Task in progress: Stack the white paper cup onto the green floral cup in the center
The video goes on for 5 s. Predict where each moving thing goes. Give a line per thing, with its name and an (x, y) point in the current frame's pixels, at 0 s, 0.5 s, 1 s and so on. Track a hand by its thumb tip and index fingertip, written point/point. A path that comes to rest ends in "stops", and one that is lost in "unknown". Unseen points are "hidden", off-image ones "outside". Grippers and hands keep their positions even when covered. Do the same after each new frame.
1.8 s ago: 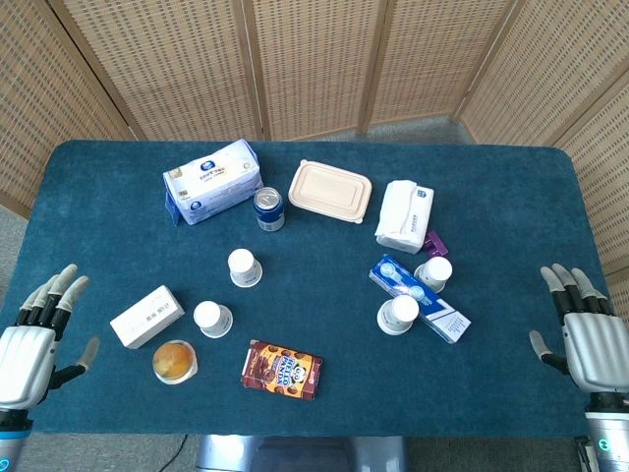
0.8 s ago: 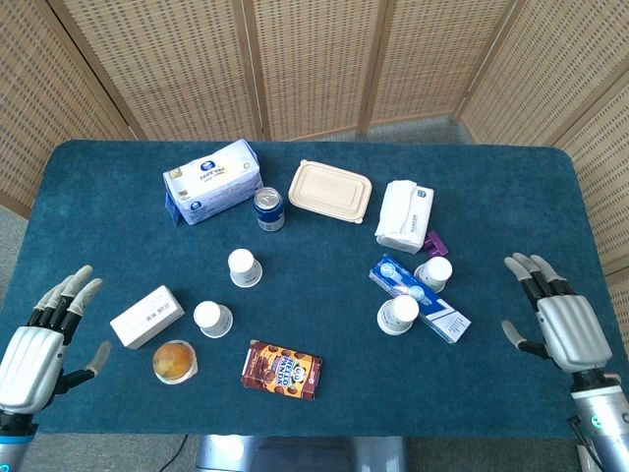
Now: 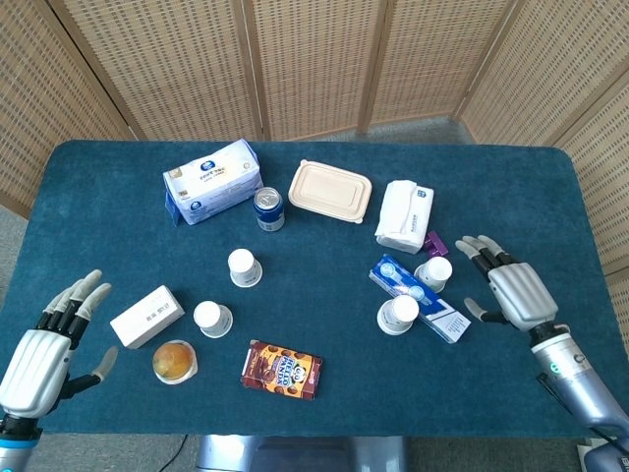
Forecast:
white paper cup: (433, 274) (433, 274) (433, 274) (433, 274) (433, 274) (434, 275) (435, 276) (438, 270) (440, 257) (433, 258) (420, 265)
left robot hand: (115, 349)/(110, 285) (114, 346)/(109, 284) (110, 347)/(104, 283) (105, 347)/(97, 283) (100, 347)/(91, 283) (101, 346)/(90, 283) (103, 345)/(92, 282) (105, 344)/(96, 281) (109, 344)/(101, 281) (113, 344)/(107, 281) (115, 343)/(110, 282)
right robot hand: (466, 300)/(456, 243) (457, 290)/(445, 237) (445, 293)/(430, 243) (437, 293)/(419, 245) (434, 290)/(417, 248) (436, 287)/(422, 254) (439, 285)/(429, 258) (443, 279)/(432, 253) (447, 267)/(435, 240) (440, 269)/(428, 241) (427, 277)/(414, 247)

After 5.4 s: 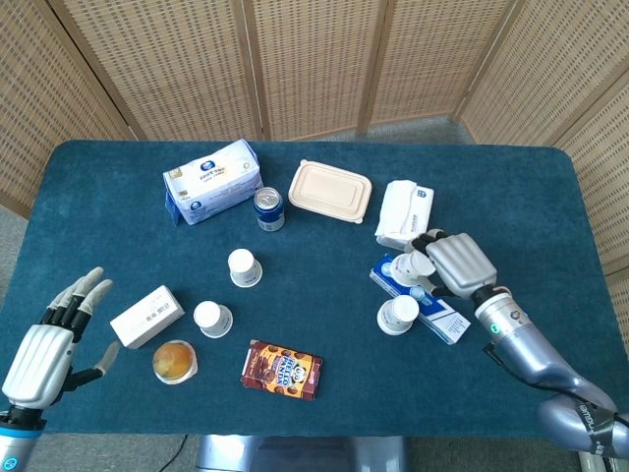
white paper cup: (412, 267) (395, 274) (373, 287) (351, 301) (334, 311) (331, 314) stops
left robot hand: (117, 343)/(112, 281) (119, 342)/(114, 280) (120, 341)/(115, 279) (119, 341)/(114, 279) (117, 342)/(111, 281) (116, 342)/(110, 281) (117, 342)/(111, 281) (121, 342)/(116, 280) (126, 342)/(123, 281) (133, 343)/(135, 282) (148, 341)/(157, 282)
right robot hand: (420, 278)/(406, 249) (402, 283)/(388, 254) (382, 296)/(365, 267) (361, 309)/(342, 281) (342, 320)/(323, 292) (338, 323)/(317, 296) (338, 327)/(316, 299) (345, 328)/(320, 296) (351, 312)/(327, 275) (397, 279)/(380, 238) (457, 260)/(450, 216)

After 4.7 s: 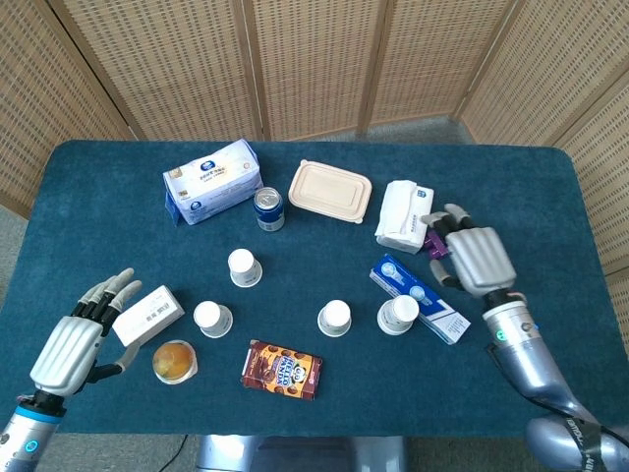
white paper cup: (212, 319) (212, 319) (212, 319) (212, 319) (213, 323) (210, 319) (202, 292) (205, 272) (214, 258) (227, 257) (235, 260)
left robot hand: (137, 343)/(141, 282) (158, 339)/(171, 282) (185, 339)/(206, 287) (201, 339)/(224, 291) (211, 338)/(232, 304) (210, 332)/(227, 301) (202, 307)/(217, 274) (207, 285)/(221, 253) (216, 271)/(229, 239) (227, 270)/(240, 238) (235, 272)/(250, 240)
right robot hand: (432, 263)/(422, 219) (479, 258)/(475, 213) (503, 257)/(502, 211) (511, 258)/(511, 213) (517, 259)/(518, 214) (516, 259)/(517, 214) (515, 261)/(515, 217) (517, 262)/(517, 218) (520, 263)/(520, 219) (526, 264)/(528, 220) (530, 266)/(531, 222)

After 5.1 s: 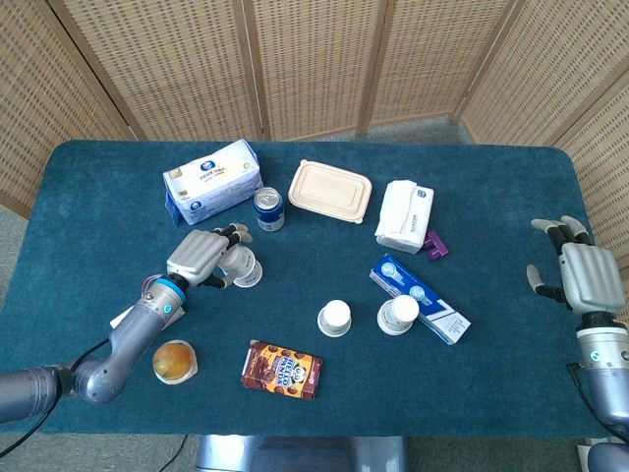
white paper cup: (237, 261) (244, 266) (244, 266) (243, 271) (253, 267) (286, 280) (315, 300) (325, 309) (328, 311) (333, 316) (334, 317)
white paper cup: (245, 267) (245, 267) (245, 267) (244, 272) (254, 268) (288, 281) (316, 302) (326, 310) (329, 312) (333, 317) (334, 318)
left robot hand: (236, 272)/(252, 240) (220, 280)/(239, 233) (229, 285)/(249, 240) (240, 282)/(254, 256) (246, 278)/(260, 250) (277, 291)/(294, 262) (304, 311)/(327, 282) (315, 319)/(338, 292) (319, 321)/(343, 295) (302, 324)/(333, 287) (255, 304)/(283, 256)
right robot hand: (531, 266)/(532, 222) (526, 265)/(527, 220) (530, 266)/(531, 223) (538, 266)/(540, 223) (537, 266)/(540, 222) (536, 267)/(538, 223) (539, 269)/(541, 224) (545, 271)/(548, 226) (550, 272)/(554, 227) (551, 272)/(554, 226) (546, 270)/(549, 224)

